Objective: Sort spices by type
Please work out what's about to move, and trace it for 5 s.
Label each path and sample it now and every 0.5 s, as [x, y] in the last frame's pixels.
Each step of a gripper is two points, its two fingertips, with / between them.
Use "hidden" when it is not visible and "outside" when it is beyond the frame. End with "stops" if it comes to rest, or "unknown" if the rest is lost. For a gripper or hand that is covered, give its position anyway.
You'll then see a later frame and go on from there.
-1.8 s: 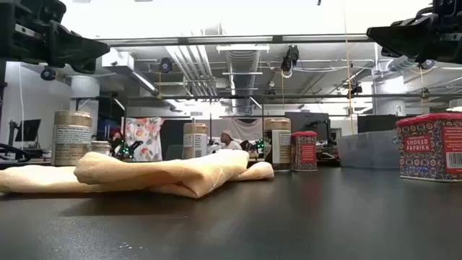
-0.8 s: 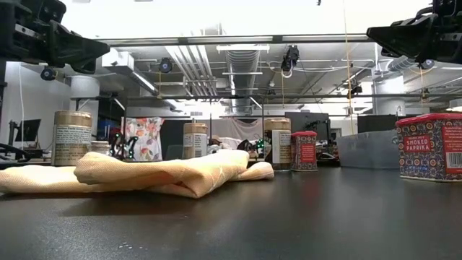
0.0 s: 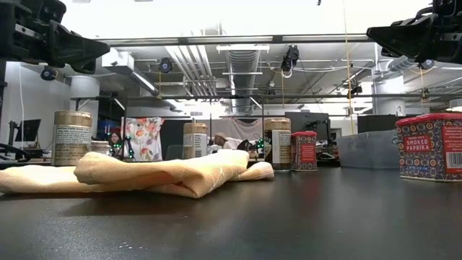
left gripper: [109, 48]/[109, 50] [109, 48]/[109, 50] [109, 48]/[109, 50] [120, 40]/[120, 43] [130, 33]/[130, 36] [139, 42]/[139, 45] [138, 38]/[138, 41] [137, 28]/[137, 31] [139, 27]/[139, 29] [141, 25]/[141, 27] [143, 24]/[143, 27]
right gripper: [367, 31]/[367, 34] [367, 31]/[367, 34] [367, 31]/[367, 34] [357, 41]/[357, 44] [346, 52]/[346, 54] [340, 67]/[341, 70] [335, 67]/[335, 69] [330, 62]/[331, 64] [327, 61]/[328, 63] [324, 60]/[326, 62] [317, 54]/[321, 58]

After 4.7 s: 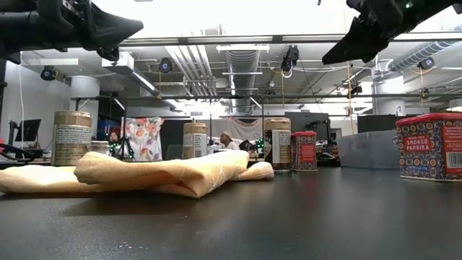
spice jar with gold lid: [277, 145] [277, 145] [277, 145] [277, 145] [277, 145] [277, 141] [275, 120] [273, 98] [336, 92] [362, 110] [361, 123]
right gripper: [323, 59]/[325, 62] [313, 50]/[318, 55] [303, 42]/[312, 47] [291, 67]/[302, 71] [280, 101]/[290, 103] [269, 125]/[281, 124] [266, 107]/[281, 105] [263, 90]/[281, 86] [324, 83]/[346, 77] [349, 100]/[373, 94] [347, 114]/[371, 107]

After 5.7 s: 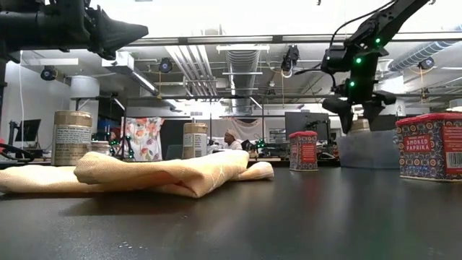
left gripper: [147, 30]/[147, 32] [147, 30]/[147, 32] [147, 30]/[147, 32] [147, 30]/[147, 32] [147, 30]/[147, 32] [147, 30]/[147, 32] [148, 31]/[148, 34] [148, 32]/[148, 35] [148, 32]/[148, 35] [147, 39]/[147, 42] [142, 59]/[143, 61]
right gripper: [344, 134]/[369, 126] [343, 135]/[366, 129] [340, 132]/[364, 126] [338, 109]/[358, 107] [319, 95]/[338, 97] [296, 86]/[313, 90] [292, 101]/[312, 104] [292, 122]/[316, 121] [289, 123]/[311, 121] [283, 106]/[301, 103] [282, 86]/[297, 86]

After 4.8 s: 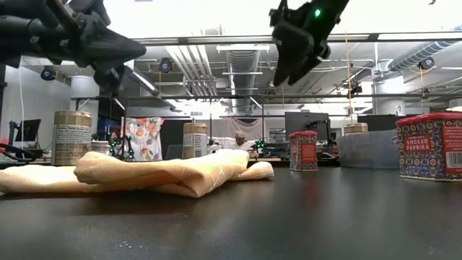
red smoked paprika tin: [304, 151] [304, 151] [304, 151] [304, 151] [304, 151] [304, 151] [289, 129] [255, 56] [243, 59] [232, 63] [223, 55]
left gripper: [145, 49]/[145, 52] [138, 74]/[139, 76] [115, 75]/[116, 76] [103, 69]/[105, 69] [112, 68]/[114, 68] [128, 63]/[130, 64] [153, 43]/[154, 44] [178, 22]/[181, 31] [190, 37]/[193, 48] [202, 53]/[205, 66] [202, 58]/[207, 73]
right gripper: [276, 84]/[290, 84] [291, 89]/[308, 89] [293, 88]/[312, 90] [290, 104]/[313, 105] [289, 131]/[317, 131] [290, 144]/[318, 141] [284, 120]/[304, 113] [259, 45]/[272, 49] [246, 47]/[257, 53] [233, 49]/[243, 56] [225, 41]/[233, 50]

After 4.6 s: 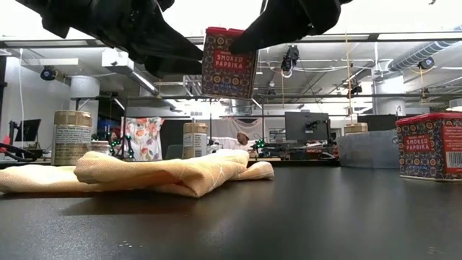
red smoked paprika tin: [230, 64] [221, 52] [212, 45] [200, 56] [183, 28] [152, 3] [144, 1] [143, 2] [159, 8] [178, 19] [191, 29]
left gripper: [204, 56]/[208, 69] [201, 58]/[206, 73] [199, 60]/[205, 75] [199, 56]/[203, 69] [182, 26]/[188, 42] [149, 0]/[160, 8] [141, 0]/[153, 0] [140, 0]/[152, 0] [138, 0]/[150, 7] [129, 0]/[141, 8] [116, 0]/[128, 5]
right gripper: [230, 50]/[240, 57] [223, 39]/[232, 48] [215, 32]/[223, 43] [202, 44]/[210, 53] [207, 27]/[214, 35] [200, 20]/[204, 27] [164, 11]/[168, 17] [147, 6]/[153, 14] [156, 18]/[163, 26] [171, 33]/[179, 41] [189, 47]/[195, 54]

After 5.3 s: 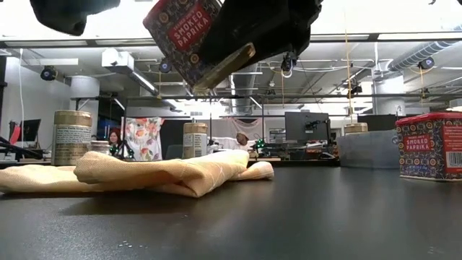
red smoked paprika tin: [199, 35] [194, 29] [191, 26] [189, 25] [169, 22] [76, 12] hidden hidden hidden hidden hidden
left gripper: [108, 0]/[120, 2] [135, 0]/[148, 0] [151, 0]/[161, 18] [154, 0]/[163, 24] [142, 0]/[152, 18] outside outside outside outside outside outside
right gripper: [199, 55]/[204, 62] [197, 49]/[202, 57] [194, 46]/[199, 55] [193, 45]/[198, 54] [195, 22]/[215, 48] [205, 5]/[228, 37] [205, 1]/[226, 27] [200, 0]/[220, 26] [195, 7]/[218, 33] stops

